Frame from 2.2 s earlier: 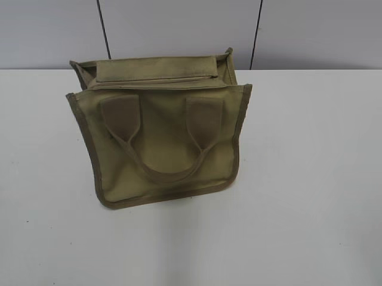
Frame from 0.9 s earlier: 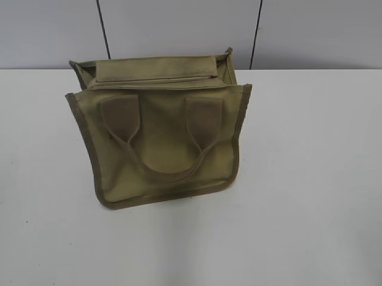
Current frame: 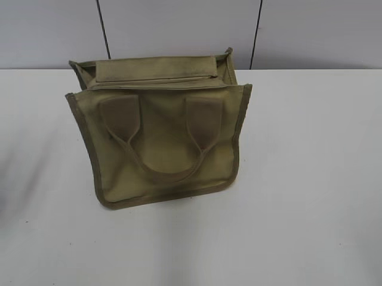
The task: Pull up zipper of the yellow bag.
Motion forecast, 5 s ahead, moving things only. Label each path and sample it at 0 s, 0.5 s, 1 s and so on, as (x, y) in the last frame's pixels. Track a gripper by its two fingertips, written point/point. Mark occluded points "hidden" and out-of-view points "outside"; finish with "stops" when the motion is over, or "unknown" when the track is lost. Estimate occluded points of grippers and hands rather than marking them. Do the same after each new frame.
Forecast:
silver zipper pull: hidden hidden hidden hidden hidden hidden (61, 69) (74, 75) (72, 68) stops
robot's left gripper: outside (65, 132)/(79, 141) (89, 129)/(100, 138) (101, 131)/(109, 138) (105, 129)/(113, 136) (113, 129)/(114, 129) (89, 109)/(89, 109) (56, 75)/(56, 75) (57, 54)/(57, 54) stops
robot's right gripper: outside outside outside outside outside outside outside outside outside outside (211, 60)/(250, 58)

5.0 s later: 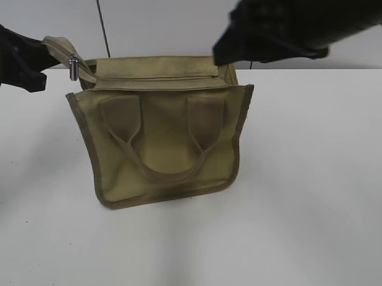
silver zipper pull: (74, 69) hidden hidden hidden hidden hidden hidden hidden hidden hidden (218, 73)
robot's left gripper: (60, 55)/(60, 55) (60, 55)/(60, 55) (60, 55)/(60, 55) (61, 54)/(62, 54) (63, 53)/(64, 53) (61, 52)/(61, 53) (48, 59)/(49, 59) (46, 61)/(47, 62) (47, 62)/(47, 62) (7, 71)/(38, 79) (8, 121)/(42, 129)
robot's right gripper: (211, 60)/(250, 58) (76, 59)/(119, 59) (67, 68)/(90, 71) (68, 71)/(87, 75) (75, 78)/(81, 79) (80, 78)/(80, 78) (104, 71)/(104, 71) (185, 84)/(185, 84) (225, 82)/(225, 82) (223, 81)/(255, 72) (237, 50)/(273, 34)

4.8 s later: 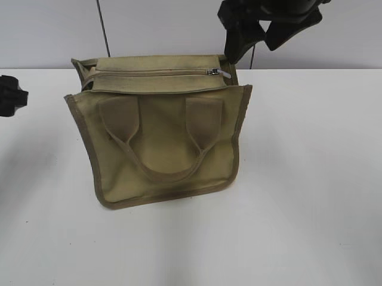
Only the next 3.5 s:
robot's left gripper: outside/(24, 104) (16, 155)/(47, 166) outside outside outside outside outside outside
robot's right gripper: (231, 60)/(266, 48) (254, 65)/(290, 46) (357, 213)/outside outside stops

